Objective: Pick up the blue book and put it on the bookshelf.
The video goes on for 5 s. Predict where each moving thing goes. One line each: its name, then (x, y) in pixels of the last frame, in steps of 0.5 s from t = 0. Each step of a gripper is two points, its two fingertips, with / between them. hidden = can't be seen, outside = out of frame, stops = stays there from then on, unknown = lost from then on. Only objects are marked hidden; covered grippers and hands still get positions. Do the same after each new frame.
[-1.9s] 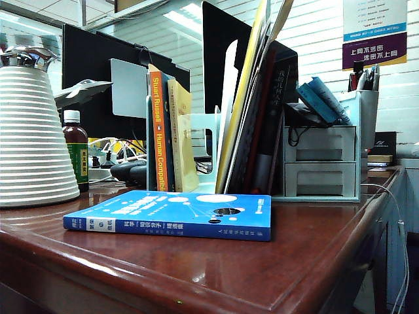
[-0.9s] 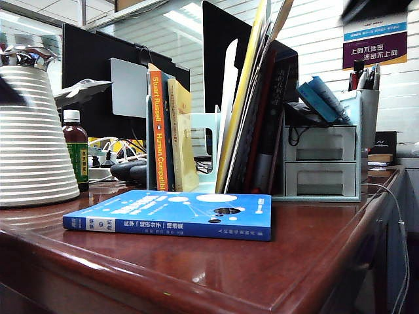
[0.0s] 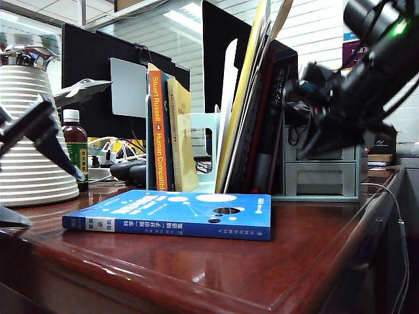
blue book: (171, 213) (171, 213) (169, 213) (168, 213) (166, 214) (180, 206) (170, 198) (174, 172) (175, 143) (174, 134) (187, 160)
robot's left gripper: (31, 223)/(80, 178) (62, 208)/(104, 167) (66, 216)/(108, 176) (71, 217)/(112, 178) (104, 218)/(139, 177) (124, 203)/(138, 182) (144, 186)/(151, 172) (153, 156)/(154, 152) (159, 103)/(160, 98) (160, 74)/(160, 69) (150, 141)/(157, 119)
robot's right gripper: (301, 158)/(301, 158) (304, 177)/(305, 177) (284, 194)/(284, 194) (272, 219)/(273, 219) (268, 219)/(268, 219) (272, 218)/(273, 218) (266, 218)/(267, 219) (273, 191)/(274, 192) (268, 120)/(302, 140) (262, 99)/(305, 128) (258, 99)/(299, 130)

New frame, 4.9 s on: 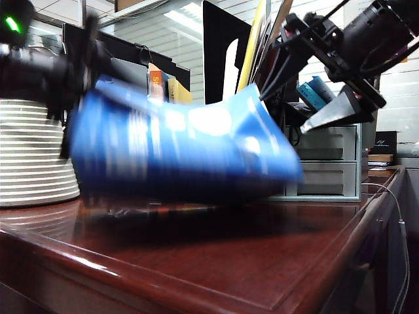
blue book: (183, 148) (203, 202) (212, 225) (212, 225) (212, 225) (212, 225) (208, 225) (205, 224) (199, 226) (195, 228) (186, 229)
robot's left gripper: (155, 119)/(160, 95) (119, 188)/(150, 144) (92, 177)/(130, 140) (71, 211)/(119, 164) (84, 232)/(136, 185) (102, 237)/(150, 191) (108, 242)/(154, 194) (118, 233)/(160, 184) (102, 234)/(148, 188) (67, 241)/(127, 199) (55, 242)/(118, 201)
robot's right gripper: (259, 100)/(301, 131) (258, 98)/(299, 128) (268, 118)/(314, 145) (274, 134)/(321, 158) (299, 174)/(312, 179) (324, 197)/(324, 197) (313, 221)/(313, 222) (302, 221)/(303, 221) (300, 222)/(301, 222) (298, 224)/(299, 224) (292, 226)/(293, 226)

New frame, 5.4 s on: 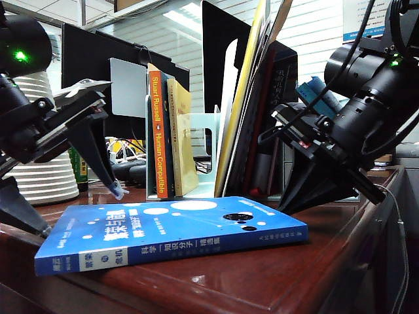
blue book: (172, 230) (172, 230) (160, 230) (158, 230) (158, 230) (165, 228) (174, 217) (181, 197) (197, 150) (218, 98) (209, 116)
robot's left gripper: (51, 245)/(115, 203) (14, 264)/(89, 217) (20, 271)/(94, 225) (32, 297)/(102, 242) (53, 287)/(115, 231) (75, 277)/(96, 253) (92, 254)/(101, 241) (105, 213)/(111, 204) (135, 130)/(140, 122) (156, 52)/(159, 45) (146, 72)/(149, 66)
robot's right gripper: (279, 217)/(279, 218) (278, 217)/(278, 217) (268, 211)/(269, 211) (268, 210)/(268, 211) (267, 210)/(268, 211) (269, 210)/(270, 211) (271, 207)/(272, 207) (264, 183)/(271, 188) (280, 149)/(298, 162) (282, 109)/(284, 111) (251, 27)/(269, 71)

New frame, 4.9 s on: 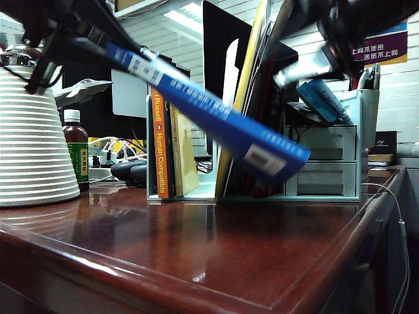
blue book: (209, 114) (211, 123) (219, 109) (220, 116) (226, 93) (226, 31) (213, 0) hidden hidden (197, 9) (202, 25)
robot's left gripper: (148, 69)/(151, 63) (146, 72)/(150, 66) (151, 64)/(154, 57) (152, 60)/(159, 44) (156, 46)/outside outside outside outside outside stops
robot's right gripper: (258, 53)/(276, 82) (214, 8)/(239, 60) (182, 94)/(214, 85) (204, 106)/(209, 102) (220, 66)/(225, 63) outside outside outside outside outside outside

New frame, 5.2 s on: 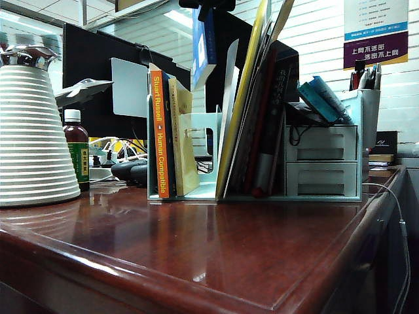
blue book: (204, 31) (201, 67) (199, 110) (202, 124) (204, 128) stops
robot's left gripper: outside outside outside outside outside outside (178, 65)/(227, 50) (187, 99)/(227, 92) (189, 108)/(202, 107) (203, 103)/(207, 102) (196, 115)/(200, 114)
robot's right gripper: outside (200, 37)/(206, 38) (193, 51)/(204, 52) (182, 38)/(213, 43) outside outside outside outside outside outside outside

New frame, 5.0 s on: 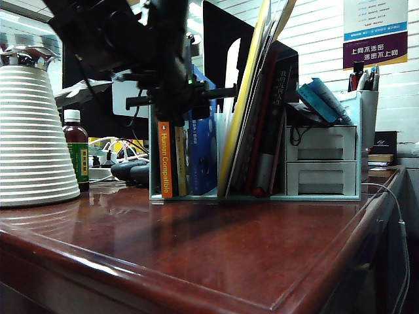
robot's left gripper: (195, 115)/(200, 115) (182, 95)/(222, 92) (145, 5)/(145, 5) outside (69, 61)/(70, 60) (76, 68)/(76, 67) outside outside stops
robot's right gripper: outside outside outside outside (333, 50)/(336, 50) (334, 58)/(337, 58) (334, 57)/(337, 58) (334, 58)/(336, 58) (375, 54)/(378, 54) outside outside

